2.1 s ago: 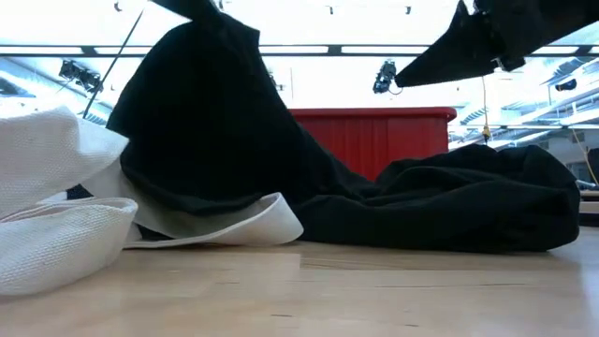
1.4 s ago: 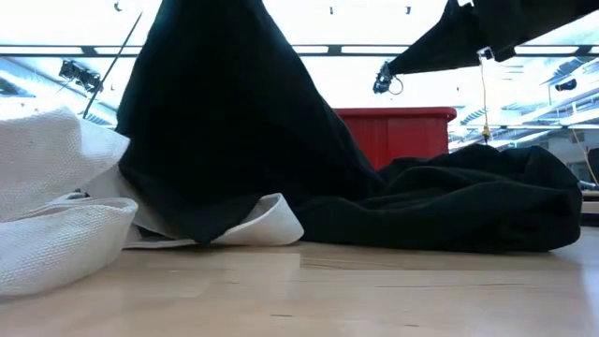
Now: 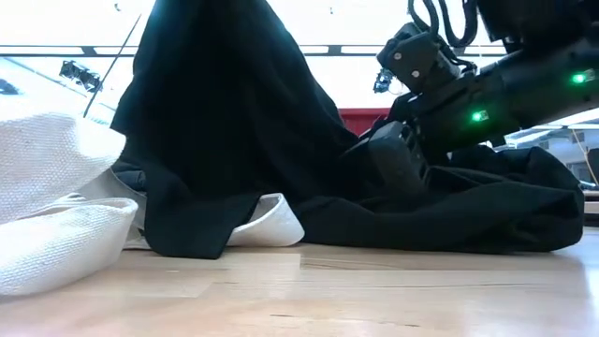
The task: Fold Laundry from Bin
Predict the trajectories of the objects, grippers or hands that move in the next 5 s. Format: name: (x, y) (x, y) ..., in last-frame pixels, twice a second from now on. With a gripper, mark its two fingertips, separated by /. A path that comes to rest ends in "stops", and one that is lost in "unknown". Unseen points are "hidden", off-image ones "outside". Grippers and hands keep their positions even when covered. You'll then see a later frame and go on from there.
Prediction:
black t-shirt: (298, 146) (299, 143) (328, 131) (357, 150) (372, 163) (370, 166) (369, 167) (341, 157) (323, 154) (321, 157) (318, 157)
robot's left gripper: outside outside outside outside (191, 76)/(168, 66) (218, 121)/(208, 106) (218, 171)/(214, 181) (193, 145)/(192, 147) (155, 44)/(155, 44) (153, 55)/(152, 55) (148, 58)/(148, 58)
robot's right gripper: (337, 164)/(348, 151) (350, 145)/(351, 142) outside outside (383, 37)/(384, 37) (379, 43)/(380, 43) (377, 44)/(378, 45) (378, 44)/(378, 45) (417, 77)/(414, 77) (413, 103)/(413, 99) (420, 123)/(425, 121)

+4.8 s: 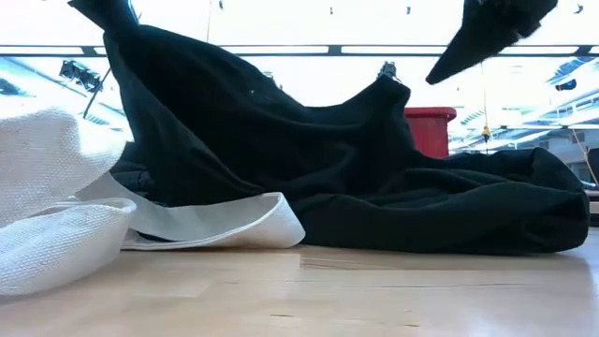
black t-shirt: (318, 157) (318, 157) (318, 158) (316, 154) (358, 110) (435, 79) (409, 56) (372, 56) (335, 56) (328, 83) (330, 119)
robot's left gripper: (148, 58)/(148, 58) (148, 58)/(148, 58) (142, 59)/(142, 60) (142, 43)/(141, 43) outside outside outside outside outside outside outside
robot's right gripper: (429, 88)/(432, 87) (398, 147)/(408, 137) (415, 170)/(423, 158) (440, 158)/(440, 157) outside outside outside outside outside outside outside

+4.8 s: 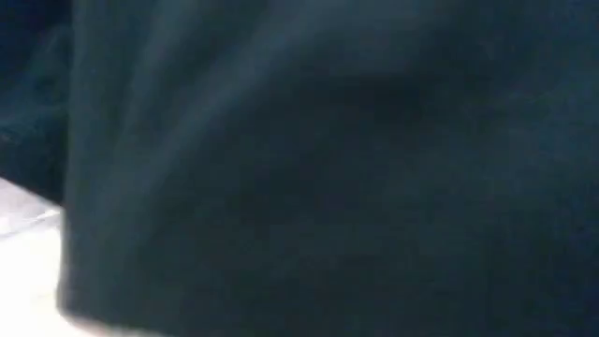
black t-shirt: (328, 103) (333, 144) (336, 171) (334, 176) (333, 181) (332, 174) (332, 164) (323, 140) (318, 140) (318, 144) (318, 147)
robot's left gripper: outside outside outside outside (310, 28)/(310, 28) (322, 60)/(322, 60) outside outside outside outside outside
robot's right gripper: outside outside outside outside (367, 63)/(367, 63) (399, 109)/(400, 110) (442, 53)/(443, 53) (440, 16)/(441, 15) (446, 40)/(446, 39) (452, 31)/(452, 29) (461, 30)/(461, 29)

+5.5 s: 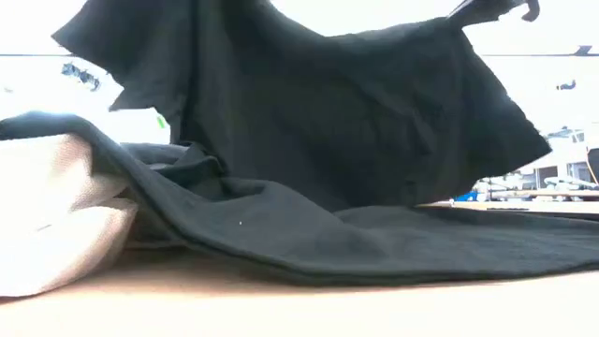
black t-shirt: (318, 150) (333, 117) (312, 118) (311, 126) (314, 87) (317, 80) (322, 95) (319, 68) (337, 117) (319, 112) (322, 85)
robot's right gripper: (439, 29)/(439, 29) outside outside (452, 42)/(452, 42) outside (466, 21)/(466, 21) (448, 9)/(447, 10) outside (456, 21)/(457, 21) (445, 24)/(445, 24) (439, 28)/(438, 29)

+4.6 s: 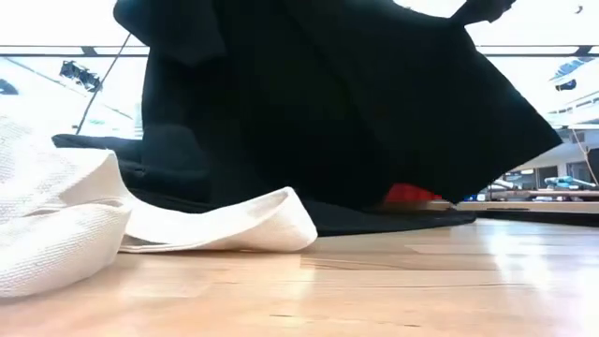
black t-shirt: (314, 108) (324, 79) (334, 58) (343, 65) (352, 72) (346, 62) (331, 42) (317, 36) (316, 46) (329, 71) (330, 93)
robot's right gripper: (442, 29)/(442, 29) outside outside outside outside outside outside outside outside stops

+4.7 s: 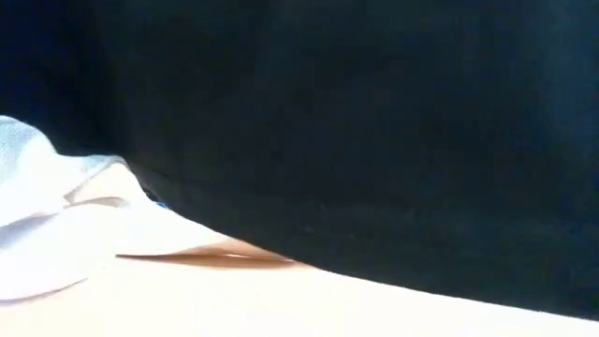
black t-shirt: (337, 84) (325, 99) (314, 114) (306, 130) (314, 148) (314, 168) (309, 183) (309, 185) (309, 185) (307, 189) (295, 195)
robot's left gripper: outside outside outside outside outside outside (318, 18)/(319, 18) (308, 37)/(309, 37) (313, 34)/(314, 34) (316, 41)/(318, 41) (307, 35)/(319, 42)
robot's right gripper: outside outside outside outside outside (397, 8)/(398, 8) (398, 60)/(399, 59) (392, 80)/(394, 79) (384, 83)/(385, 83) (386, 104)/(390, 101) (406, 97)/(417, 91)

